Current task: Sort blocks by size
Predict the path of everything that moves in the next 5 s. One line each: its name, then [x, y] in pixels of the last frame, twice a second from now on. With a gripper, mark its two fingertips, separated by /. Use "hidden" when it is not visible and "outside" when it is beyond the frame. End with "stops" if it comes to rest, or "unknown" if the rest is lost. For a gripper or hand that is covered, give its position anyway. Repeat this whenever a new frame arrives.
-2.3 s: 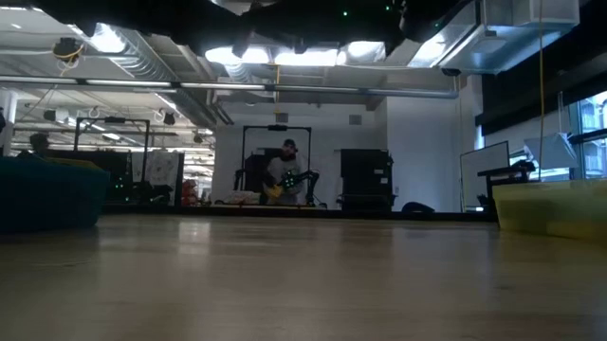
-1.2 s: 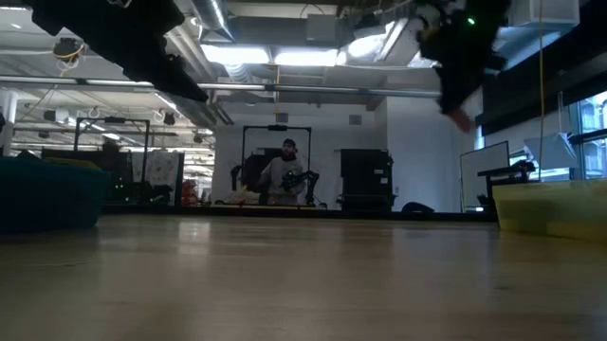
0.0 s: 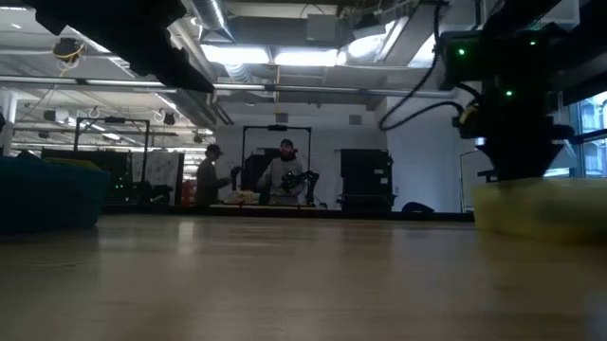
translucent yellow bin: [552, 208] [539, 208] [525, 208] stops
robot's right gripper: [516, 197]/[536, 193] [461, 188]/[479, 191] [461, 131]/[477, 128] [472, 145]/[490, 139] [486, 179]/[500, 171] [493, 203]/[507, 194] [500, 219]/[514, 214] [511, 216]/[513, 215] [488, 210]/[488, 210] [491, 200]/[494, 199] [489, 210]/[504, 203]

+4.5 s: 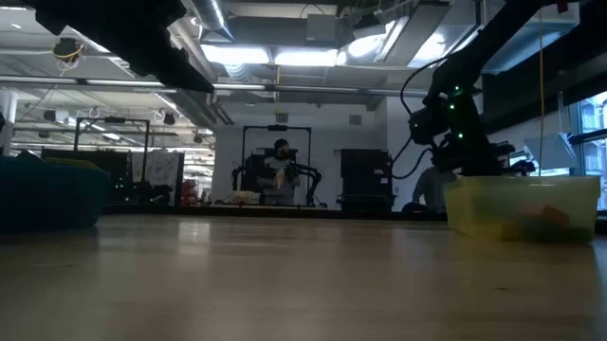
slim dark blue block: hidden hidden hidden hidden hidden hidden [461, 163] [472, 147] [491, 158] [505, 195] [510, 210]
robot's right gripper: [491, 200]/[494, 199] [489, 210]/[504, 203] [493, 219]/[506, 215] [505, 220]/[510, 218] [502, 220]/[505, 218] [477, 198]/[480, 196] [448, 161]/[451, 160] [461, 146]/[463, 146] [485, 156]/[487, 156] [484, 165]/[491, 166] [475, 154]/[487, 147]

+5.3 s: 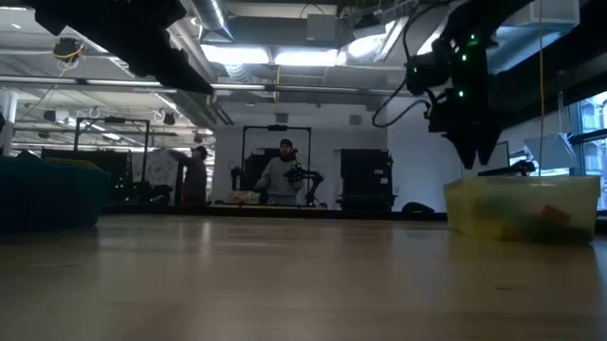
orange block: [554, 216] [554, 216] [554, 216] [558, 216] [558, 216] [558, 216] [561, 216] [565, 216] [562, 198] [554, 153] [559, 171]
translucent yellow bin: [523, 208] [523, 208] [523, 208] [525, 208] [525, 208] [525, 208] [526, 208] [528, 208] [526, 197] [522, 170] [528, 178]
robot's right gripper: [470, 167]/[485, 162] [485, 198]/[501, 192] [500, 223]/[515, 215] [511, 224]/[514, 221] [514, 218]/[514, 218] [512, 186]/[513, 185] [491, 207]/[500, 205] [512, 204]/[523, 196] [506, 213]/[518, 206] [501, 225]/[513, 219] [501, 225]/[512, 219]

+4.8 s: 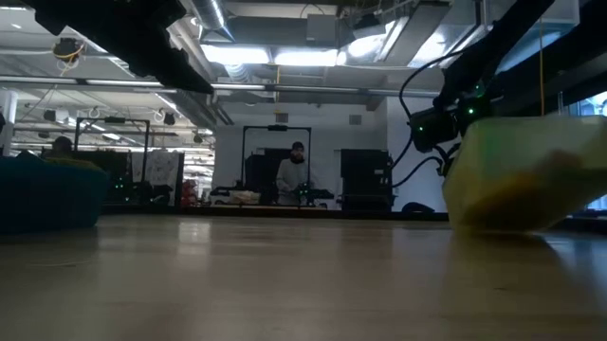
orange block: [561, 163] [555, 182] [548, 202] [543, 213] stops
translucent yellow bin: [528, 172] [528, 187] [528, 201] [527, 209] stops
large dark block: hidden hidden hidden hidden hidden hidden hidden hidden [434, 188] [381, 151] [307, 119]
robot's left gripper: [211, 91]/[203, 84] [212, 90]/[203, 83] [212, 90]/[203, 83] [212, 89]/[203, 83] [212, 90]/[203, 83] [212, 89]/[203, 83] [212, 90]/[203, 84] [210, 92]/[201, 86] [210, 92]/[201, 87] [210, 80]/[202, 72] [209, 67]/[203, 57]
robot's right gripper: [501, 225]/[513, 219] [499, 225]/[511, 219] [492, 211]/[504, 206] [509, 201]/[507, 195] [507, 211]/[500, 204] [481, 209]/[478, 202] [485, 198]/[481, 193] [474, 219]/[469, 212] [463, 218]/[463, 217] [386, 153]/[386, 152] [309, 118]/[309, 119]

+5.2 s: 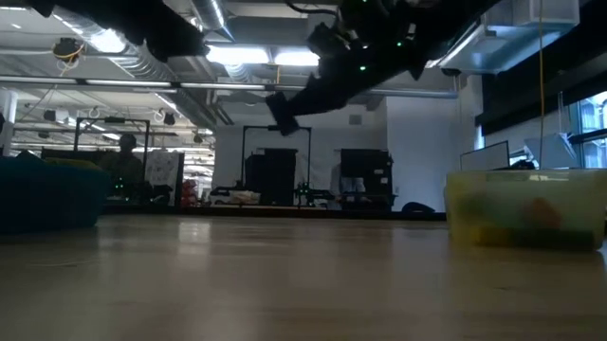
orange block: [543, 213] [543, 213] [543, 213] [543, 213] [543, 213] [543, 213] [543, 213] [543, 213] [543, 213] [533, 215] [519, 218]
translucent yellow bin: [527, 209] [527, 209] [527, 209] [527, 209] [527, 209] [527, 209] [527, 209] [527, 209] [527, 209] [517, 209] [504, 208]
large dark block: [282, 114] [201, 110] [100, 93] [45, 106] [42, 124] [42, 138] [43, 152] stops
robot's left gripper: [209, 54]/[202, 42] [203, 29]/[196, 15] [195, 11]/outside [194, 9]/outside [194, 9]/outside [186, 7]/outside [178, 29]/[170, 11] [173, 42]/[165, 25] stops
robot's right gripper: [282, 114]/[283, 115] [208, 112]/[210, 113] [102, 91]/[106, 93] [44, 94]/[50, 97] [38, 113]/[57, 119] [50, 95]/[79, 101] [172, 94]/[178, 94] [372, 110]/[366, 111] [428, 111]/[428, 111] [532, 187]/[532, 187] [508, 219]/[508, 219]

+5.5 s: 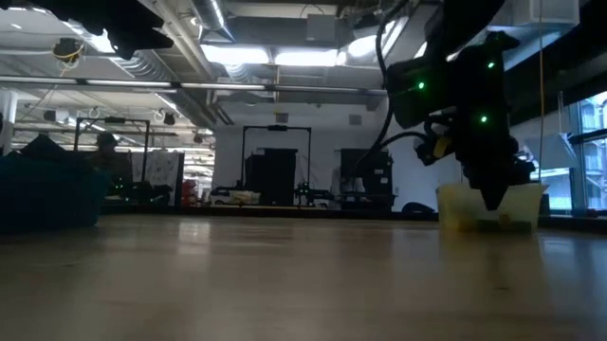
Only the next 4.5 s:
robot's left gripper: [172, 45]/[163, 28] [171, 49]/[162, 33] [173, 55]/[163, 42] [173, 60]/[165, 46] [179, 51]/[174, 33] [173, 47]/[171, 43] [164, 58]/[164, 58] [155, 73]/[154, 73] [159, 90]/[159, 89] [162, 89]/[162, 88]
robot's right gripper: [494, 208]/[494, 208] [504, 181]/[503, 180] [413, 147]/[413, 147] [376, 125]/[376, 125] [381, 114]/[381, 114] [428, 105]/[428, 105] [442, 115]/[442, 115] [444, 97]/[444, 98] [444, 97]/[444, 98] [452, 120]/[451, 120]

